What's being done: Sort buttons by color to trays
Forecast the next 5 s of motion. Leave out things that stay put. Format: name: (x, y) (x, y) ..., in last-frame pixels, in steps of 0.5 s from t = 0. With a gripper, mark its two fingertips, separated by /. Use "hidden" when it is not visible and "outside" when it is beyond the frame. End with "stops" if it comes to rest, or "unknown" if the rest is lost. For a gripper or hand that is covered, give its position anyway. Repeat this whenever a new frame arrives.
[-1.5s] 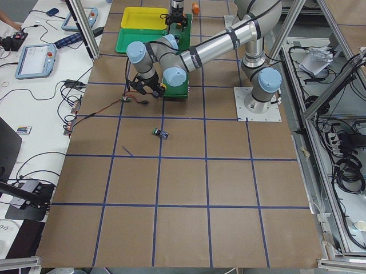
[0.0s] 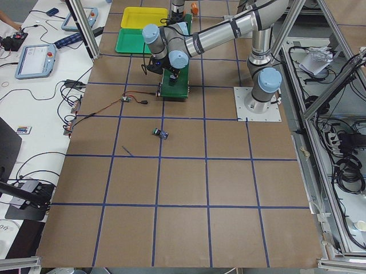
green-capped push button: (161, 134) (161, 134) (161, 134) (161, 134) (160, 133) (157, 121) (153, 109) (164, 88) (171, 74) (172, 76) (173, 77)
yellow-capped push button: (173, 75) (174, 73) (175, 71) (175, 69) (176, 67) hidden hidden hidden hidden hidden hidden
yellow-capped push button: hidden hidden hidden (177, 54) (177, 53) (178, 51) (178, 50) (178, 48) (178, 47) hidden hidden
robot's left gripper: (176, 77)/(164, 73) (164, 100)/(156, 89) (158, 130)/(159, 116) (160, 140)/(164, 126) (161, 141)/(165, 129) (161, 138)/(163, 132) (154, 114)/(157, 110) (162, 83)/(166, 80) (170, 77)/(174, 74) (171, 80)/(176, 78) (169, 78)/(178, 73)
robot's right gripper: (182, 36)/(170, 35) (176, 34)/(171, 34) (162, 28)/(158, 27) (152, 31)/(148, 30) (158, 31)/(146, 28) (170, 27)/(158, 25) (180, 28)/(168, 27) (178, 27)/(167, 23) (175, 27)/(168, 19) (176, 28)/(174, 20) (174, 27)/(173, 20)

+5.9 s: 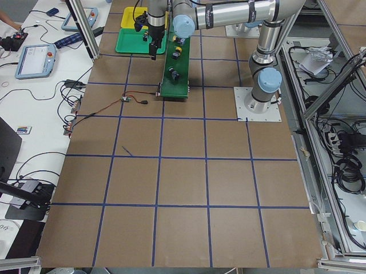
green-capped push button: (174, 74) (174, 72) (174, 69) (174, 67) (174, 65) (175, 63) (175, 61) (175, 60) (175, 58) (175, 56) (176, 54)
yellow-capped push button: (177, 53) (177, 51) (177, 50) (178, 48) (178, 46) (178, 44) (178, 42) (178, 41) (178, 39) (178, 37) (179, 36)
robot's left gripper: (154, 60)/(159, 49) (156, 61)/(157, 51) (156, 60)/(156, 49) (155, 59)/(155, 48) (154, 59)/(154, 48) (154, 59)/(154, 48) (155, 59)/(154, 48) (155, 60)/(154, 49) (152, 58)/(151, 48) stops
robot's right gripper: (174, 28)/(174, 21) (174, 28)/(174, 21) (173, 29)/(174, 22) (174, 31)/(176, 24) (175, 33)/(176, 26) (175, 35)/(176, 29) (175, 34)/(176, 31) (167, 28)/(168, 26) (155, 15)/(155, 13) (151, 9)/(150, 6) (153, 11)/(153, 9)

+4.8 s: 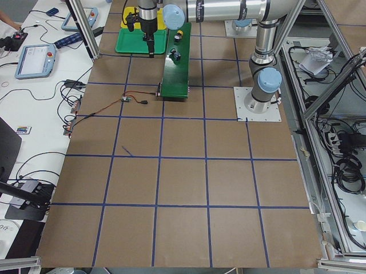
green-capped push button: (176, 54) (176, 53) (176, 51) (176, 49) (176, 47) (177, 46) (177, 44) (177, 42) (177, 40) (177, 39) (177, 38)
yellow-capped push button: (178, 37) (179, 35) (179, 33) (179, 32) (179, 30) (179, 28) (179, 27) (179, 26) hidden hidden hidden
robot's right gripper: (152, 10)/(152, 8) (153, 11)/(152, 8) (157, 9)/(156, 2) (174, 12)/(172, 5) (188, 18)/(183, 13) (188, 19)/(180, 15) (185, 22)/(176, 17) (181, 27)/(172, 22) (178, 27)/(173, 25) (170, 22)/(167, 20) (158, 16)/(156, 14)

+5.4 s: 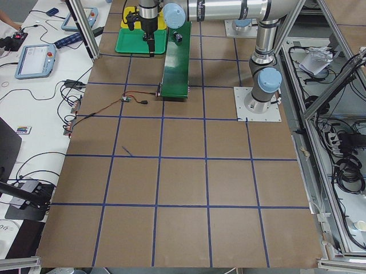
green-capped push button: (177, 37) (178, 35) (178, 33) (178, 32) (179, 30) (179, 29) (179, 27) (179, 26) hidden hidden hidden
robot's right gripper: (156, 16)/(153, 14) (159, 14)/(153, 7) (171, 10)/(163, 4) (182, 14)/(172, 10) (183, 20)/(171, 17) (182, 22)/(170, 21) (183, 24)/(171, 22) (183, 26)/(171, 25) (183, 26)/(172, 25) (178, 24)/(173, 23) (164, 22)/(160, 21)

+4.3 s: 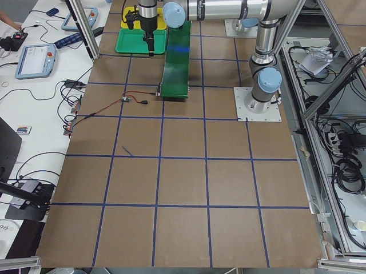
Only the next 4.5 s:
robot's right gripper: (181, 25)/(173, 24) (172, 22)/(167, 22) (159, 26)/(155, 25) (160, 32)/(152, 31) (160, 23)/(148, 19) (163, 5)/(150, 0) outside outside outside outside

